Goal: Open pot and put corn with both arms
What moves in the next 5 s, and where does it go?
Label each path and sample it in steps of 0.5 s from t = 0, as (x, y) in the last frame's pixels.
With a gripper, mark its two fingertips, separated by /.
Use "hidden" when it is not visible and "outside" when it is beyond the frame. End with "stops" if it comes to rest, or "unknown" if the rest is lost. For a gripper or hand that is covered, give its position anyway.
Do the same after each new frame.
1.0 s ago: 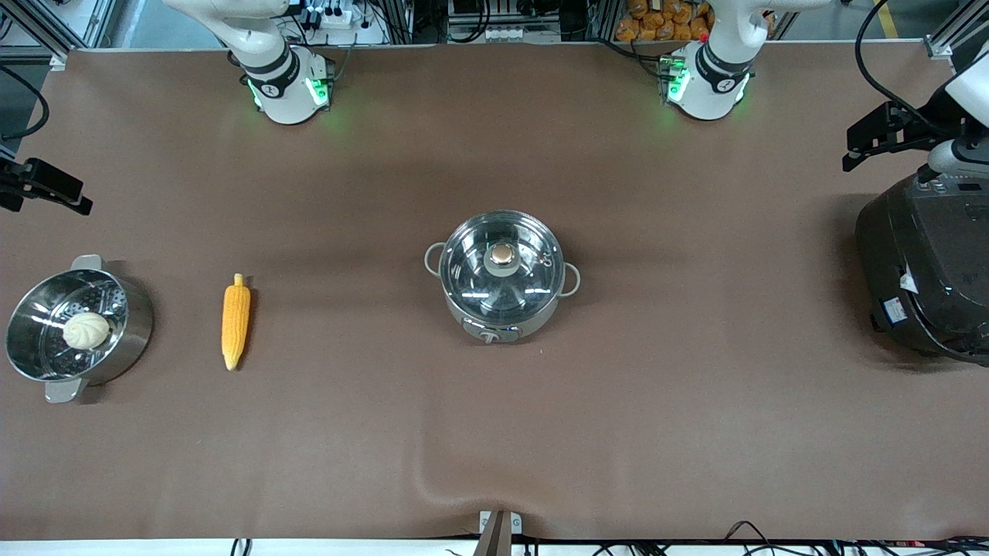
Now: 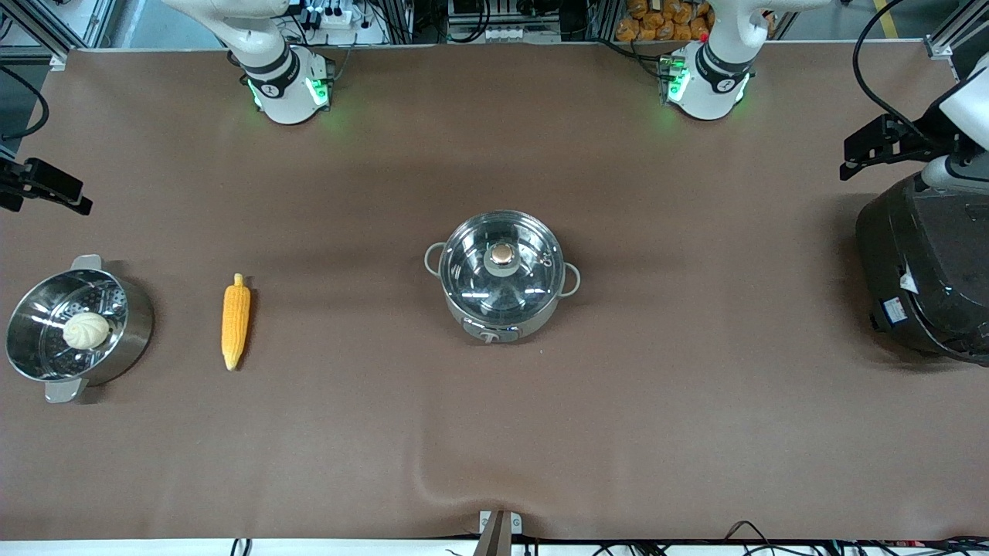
yellow corn cob: (235, 321) (235, 321) (235, 321) (235, 321) (235, 321) (235, 321) (235, 321) (235, 321) (235, 321) (266, 313) (299, 304)
glass pot lid with knob: (502, 266) (502, 266) (502, 266) (502, 266) (502, 266) (502, 266) (502, 266) (502, 266) (502, 266) (523, 279) (546, 294)
robot's left gripper: (843, 176)/(912, 185) (838, 181)/(906, 191) (842, 188)/(909, 197) (769, 232)/(829, 240) (611, 254)/(667, 255) (489, 266)/(537, 263) (472, 261)/(518, 259) (472, 254)/(517, 254) (481, 250)/(522, 250) (490, 252)/(513, 251) (502, 255)/(526, 254)
robot's right gripper: (24, 206)/(88, 209) (36, 212)/(98, 215) (78, 249)/(135, 251) (139, 289)/(188, 290) (172, 319)/(217, 320) (197, 328)/(238, 330) (216, 323)/(255, 325) (217, 325)/(255, 326) (226, 327)/(250, 328) (239, 333)/(254, 331) (246, 321)/(263, 319)

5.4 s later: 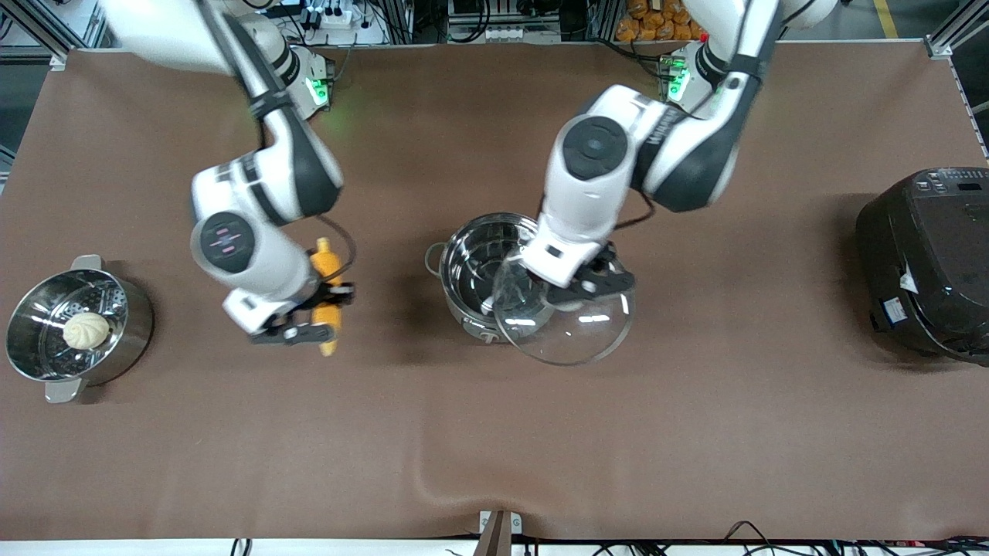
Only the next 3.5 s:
yellow corn cob: (326, 297) (452, 267) (499, 256) (492, 271) stops
glass pot lid with knob: (564, 306) (693, 345) (699, 361) stops
robot's left gripper: (552, 287)/(578, 282) (695, 345)/(718, 334) (708, 345)/(718, 340) (711, 337)/(712, 337) (722, 335)/(723, 335) (745, 308)/(775, 295) (790, 217)/(850, 208) (826, 171)/(897, 172)
robot's right gripper: (324, 303)/(341, 303) (447, 265)/(464, 265) (492, 260)/(508, 260) (481, 274)/(498, 276) (468, 275)/(512, 278) (365, 292)/(416, 300) (191, 284)/(249, 287) (83, 234)/(148, 232)

